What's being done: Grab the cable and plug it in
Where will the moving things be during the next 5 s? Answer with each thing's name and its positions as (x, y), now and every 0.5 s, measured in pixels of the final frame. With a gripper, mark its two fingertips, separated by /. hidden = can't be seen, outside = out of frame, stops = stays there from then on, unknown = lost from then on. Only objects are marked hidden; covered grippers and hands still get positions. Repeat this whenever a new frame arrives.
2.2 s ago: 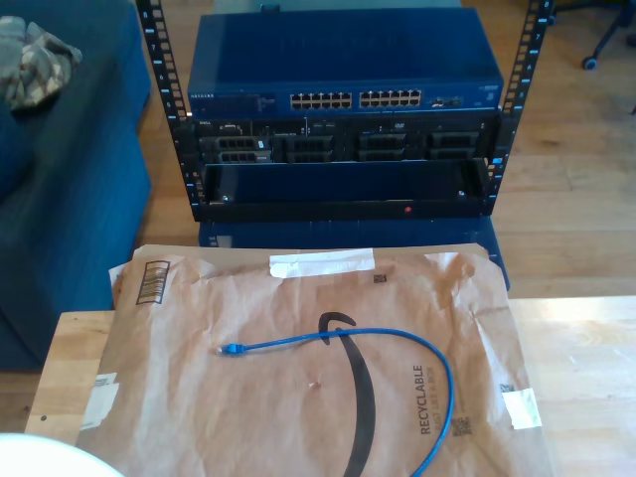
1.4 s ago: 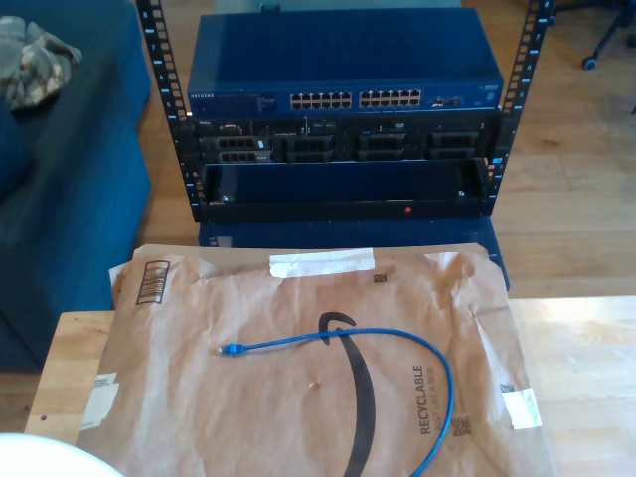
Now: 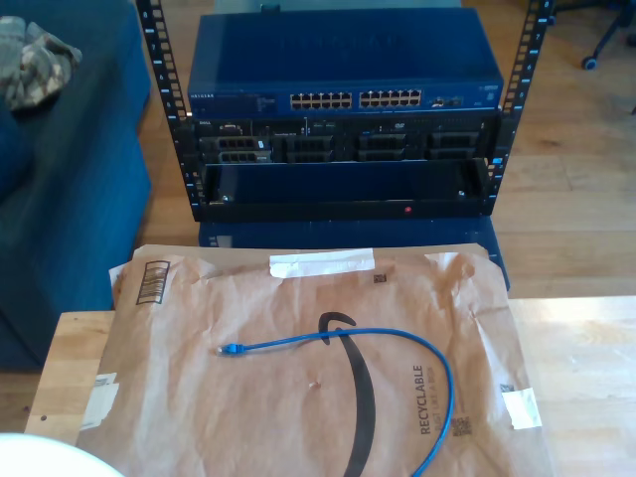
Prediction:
blue ethernet cable: (376, 370) (376, 370) (376, 370) (376, 370) (376, 370) (376, 370) (376, 370) (376, 370) (375, 370) (397, 363) (490, 352)
robot's left gripper: outside outside outside outside outside outside/(9, 454) outside/(29, 446) outside/(65, 430) outside/(69, 432) (44, 471)/(63, 415) (180, 335)/(196, 281)
robot's right gripper: outside outside outside outside outside (415, 307)/(427, 365) (314, 301)/(322, 359) (272, 322)/(281, 376) (266, 329)/(272, 370) (264, 332)/(264, 336) (420, 304)/(419, 309)

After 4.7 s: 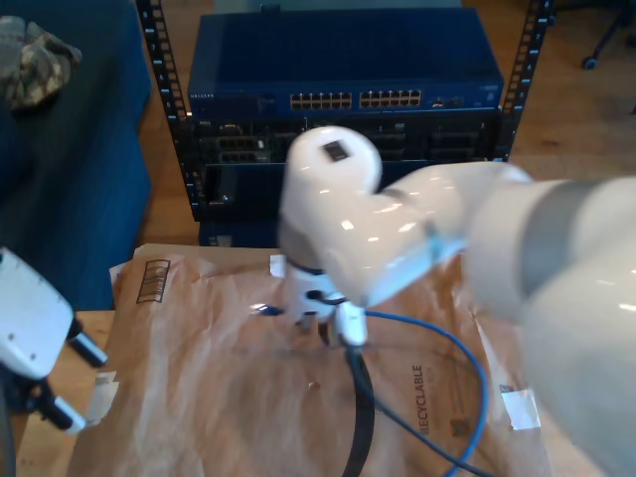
blue ethernet cable: (412, 358) (542, 348) (523, 342) (517, 336) (517, 330) (503, 322) (477, 306) (449, 296) (445, 292) (462, 290) (460, 290)
robot's left gripper: (77, 419)/(95, 363) (230, 282)/(244, 228) (319, 154)/(332, 92) (336, 137)/(358, 71) (340, 135)/(355, 78) (340, 138)/(354, 82) (340, 141)/(355, 85) (339, 145)/(354, 88) (337, 145)/(354, 85) (336, 144)/(353, 84) (342, 138)/(355, 93)
robot's right gripper: (306, 310)/(306, 315) (453, 292)/(453, 298) (446, 292)/(445, 298) (435, 273)/(435, 278) (442, 262)/(442, 268) (435, 241)/(435, 247) (417, 193)/(416, 198) (402, 151)/(402, 156) (398, 146)/(398, 151) (417, 142)/(417, 147) (415, 141)/(415, 146)

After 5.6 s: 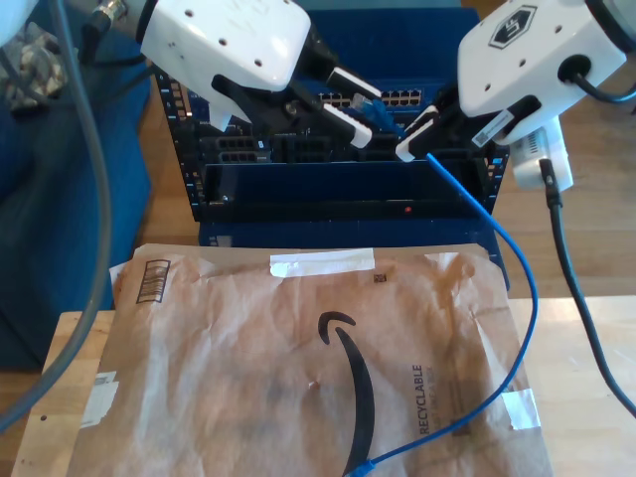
blue ethernet cable: (458, 290) (460, 290) (460, 291) (459, 290) (459, 291) (459, 291) (437, 292) (465, 292) (482, 254) (483, 244) (453, 257)
robot's left gripper: (353, 126)/(360, 97) (344, 118)/(349, 98) (346, 117)/(350, 98) (352, 107)/(356, 88) (352, 114)/(356, 95) (352, 111)/(354, 100) (343, 113)/(344, 105) (344, 105)/(346, 102) (303, 36)/(309, 36) (292, 35)/(299, 36) (287, 31)/(295, 32)
robot's right gripper: (414, 142)/(414, 146) (418, 141)/(418, 146) (417, 143)/(417, 148) (415, 140)/(415, 145) (416, 143)/(416, 148) (416, 144)/(415, 149) (420, 125)/(419, 160) outside/(484, 56) outside/(457, 20) outside/(367, 73) outside/(351, 99)

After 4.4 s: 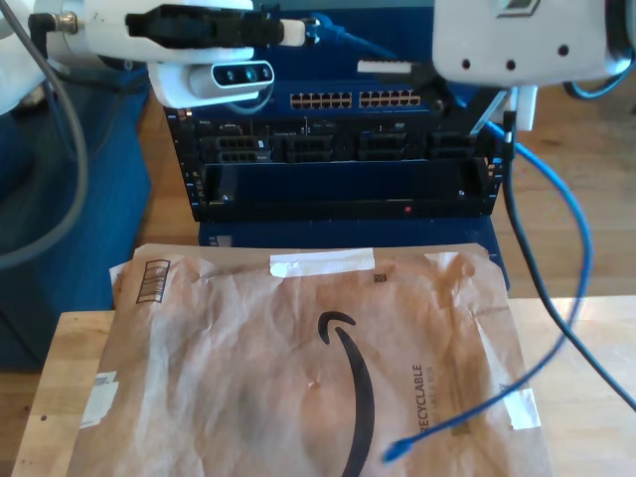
blue ethernet cable: (491, 241) (450, 258) (464, 253) (478, 248) (488, 244) (484, 244) (480, 244) (483, 254) (498, 276) (513, 299) (518, 314)
robot's left gripper: (293, 36)/(300, 36) (288, 30)/(296, 31) (288, 32)/(296, 33) (287, 32)/(295, 33) (287, 35)/(296, 36) (288, 36)/(296, 37) (262, 33)/(305, 37) (216, 108)/(235, 112) (87, 293)/(105, 269) outside outside
robot's right gripper: outside/(379, 60) outside/(352, 102) outside/(344, 73) (346, 1)/(344, 60) (343, 11)/(342, 46) (334, 14)/(333, 49) (335, 17)/(334, 32) (410, 59)/(408, 70) (498, 135)/(497, 144) (509, 131)/(507, 139) (473, 158)/(472, 166)

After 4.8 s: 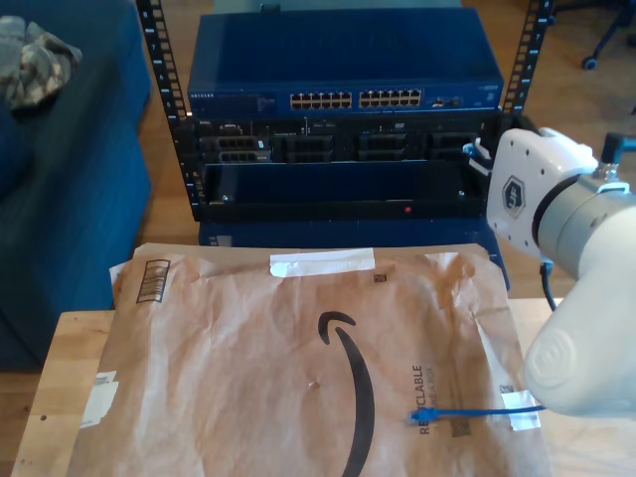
blue ethernet cable: (522, 313) (512, 316) (504, 319) (498, 325) (492, 331) (484, 335) (466, 328) (449, 322) (439, 313) (437, 296) (439, 272)
robot's right gripper: (488, 153)/(487, 161) (464, 160)/(464, 169) (460, 167)/(460, 175) (455, 185)/(455, 193) (449, 195)/(449, 203) (439, 203)/(439, 210) (409, 159)/(410, 166) (413, 193)/(414, 201) (359, 154)/(360, 161) (419, 146)/(418, 153) (417, 119)/(416, 125)

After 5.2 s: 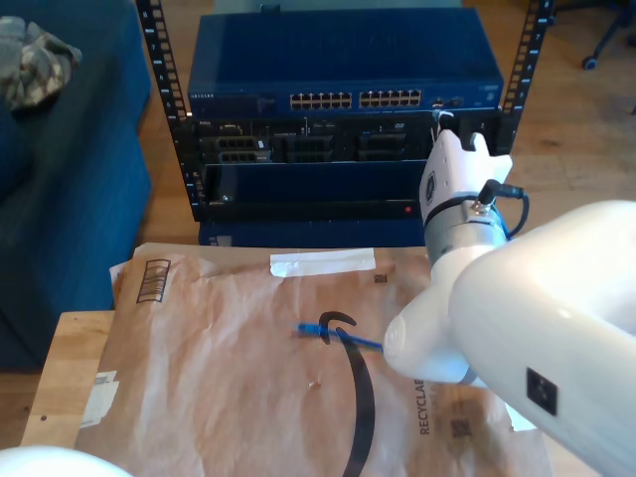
blue ethernet cable: (445, 270) (442, 280) (442, 265) (443, 260) (443, 254) (445, 252) stops
robot's right gripper: (447, 124)/(445, 130) (429, 124)/(427, 129) (426, 119)/(424, 124) (423, 108)/(422, 113) stops

